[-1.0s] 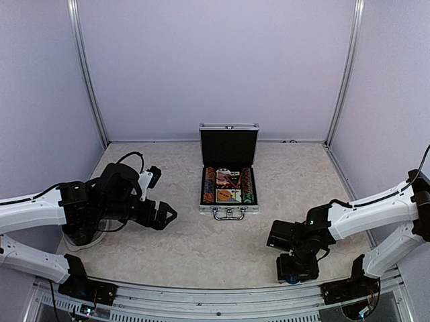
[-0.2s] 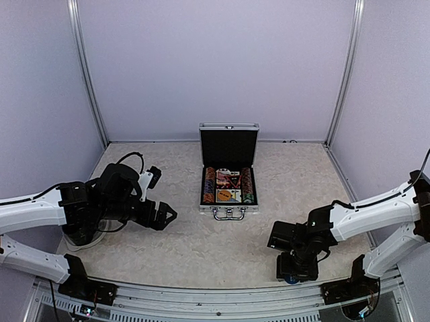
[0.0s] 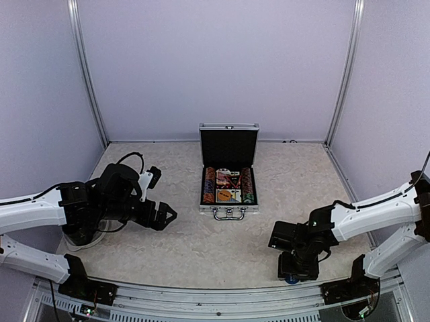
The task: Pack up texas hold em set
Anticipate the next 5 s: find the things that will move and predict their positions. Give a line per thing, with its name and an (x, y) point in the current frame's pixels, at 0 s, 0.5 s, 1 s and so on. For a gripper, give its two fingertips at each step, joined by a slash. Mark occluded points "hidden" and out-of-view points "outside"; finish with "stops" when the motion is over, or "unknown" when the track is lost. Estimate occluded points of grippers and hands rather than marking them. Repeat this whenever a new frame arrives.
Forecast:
blue round button: (292, 278) (291, 277) hidden hidden hidden hidden hidden hidden (234, 195) stops
robot's left gripper: (152, 206)/(176, 215) (152, 206)/(176, 215) (152, 206)/(176, 215) (151, 206)/(175, 214) (149, 204)/(174, 212) (147, 192)/(172, 199) (154, 162)/(180, 162) (156, 162)/(182, 161) (155, 164)/(181, 163) (155, 161)/(181, 160) (167, 103)/(189, 96)
robot's right gripper: (282, 278)/(302, 279) (284, 277)/(298, 278) (271, 259)/(286, 258) (241, 206)/(255, 206) (231, 185)/(243, 184) (229, 193)/(242, 192) (226, 190)/(247, 187) (226, 161)/(239, 160) (228, 176)/(238, 175) (230, 175)/(242, 173) (247, 158)/(265, 158)

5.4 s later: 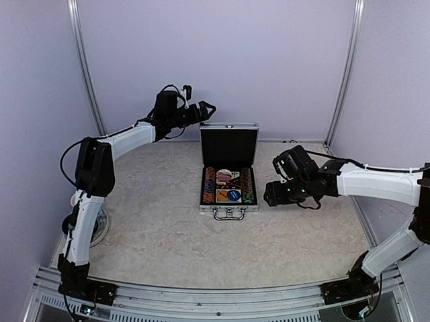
aluminium poker case: (229, 170) (229, 188) stops
robot's left gripper: (199, 114)/(214, 108) (203, 131)/(216, 123) (206, 146)/(220, 142) (217, 182)/(223, 181) (214, 184)/(220, 183) (212, 185)/(217, 184) (210, 184)/(215, 184) (207, 184)/(212, 183) (206, 184)/(212, 183) (205, 184)/(212, 183) (161, 152)/(181, 150)
robot's right gripper: (264, 197)/(281, 195) (254, 206)/(265, 205) (254, 211)/(267, 210) (229, 218)/(242, 217) (220, 215)/(233, 215) (218, 214)/(230, 215) (210, 203)/(222, 204) (223, 212)/(226, 211) (227, 214)/(229, 213) (231, 213)/(233, 213) (265, 167)/(291, 161)

